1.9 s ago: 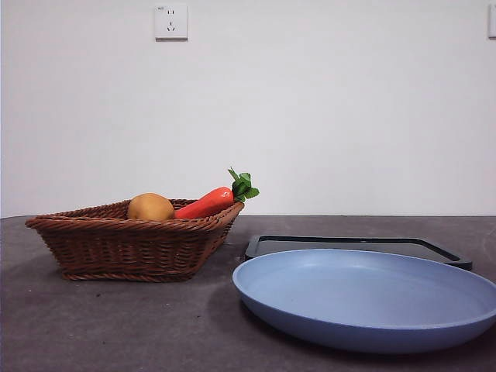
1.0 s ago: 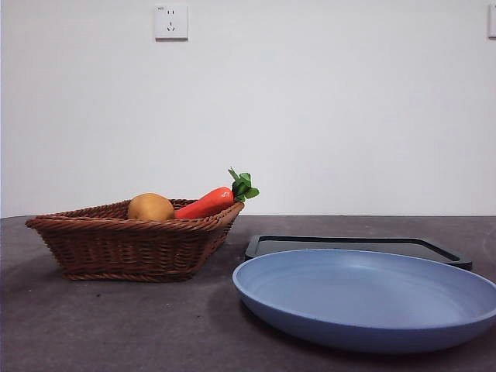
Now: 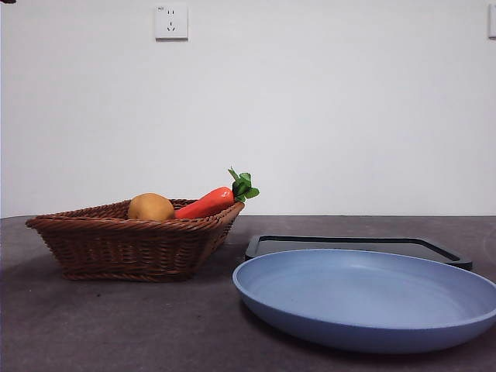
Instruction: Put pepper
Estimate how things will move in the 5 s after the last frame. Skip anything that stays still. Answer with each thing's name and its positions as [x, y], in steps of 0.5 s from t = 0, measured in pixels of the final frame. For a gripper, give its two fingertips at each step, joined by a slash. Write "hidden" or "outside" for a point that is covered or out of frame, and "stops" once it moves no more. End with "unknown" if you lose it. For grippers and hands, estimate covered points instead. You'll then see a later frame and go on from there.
blue plate: [367, 299] [367, 299] [367, 299] [368, 283] [371, 211] [383, 103] [400, 48] [401, 50] [401, 50] [401, 50] [380, 94]
left gripper: outside outside outside outside outside [116, 96]/[153, 80] [167, 194]/[199, 194] [175, 229]/[201, 228] [175, 238]/[197, 237] [176, 227]/[194, 228] [185, 131]/[202, 135]
right gripper: outside [485, 129]/[494, 144] [429, 246]/[469, 259] [430, 264]/[454, 270] [445, 193]/[463, 200] [470, 93]/[484, 101] outside outside outside outside outside

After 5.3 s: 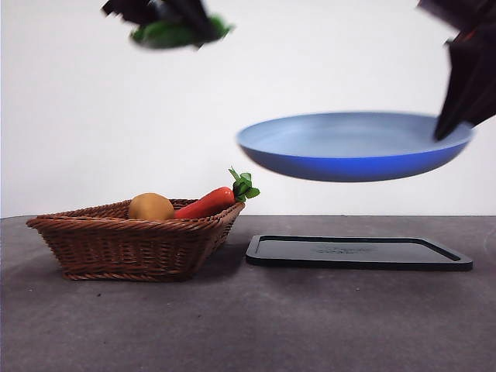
blue plate: [355, 146] [305, 153] [309, 156] [332, 164] [360, 197] [352, 236] [350, 240] stops
green pepper: [180, 33] [288, 121] [296, 140] [320, 151] [352, 187] [347, 227] [346, 232] stops
left gripper: [194, 37]/[212, 40] [301, 122]/[320, 125] [305, 131]/[329, 128] [301, 112]/[331, 101] outside outside outside outside outside outside outside
right gripper: [437, 139]/[449, 144] [390, 153]/[404, 156] [393, 154]/[407, 157] [414, 161]/[427, 165] [432, 196]/[443, 199] [414, 237]/[427, 240] [420, 194]/[442, 205] [439, 122]/[468, 136] outside outside outside

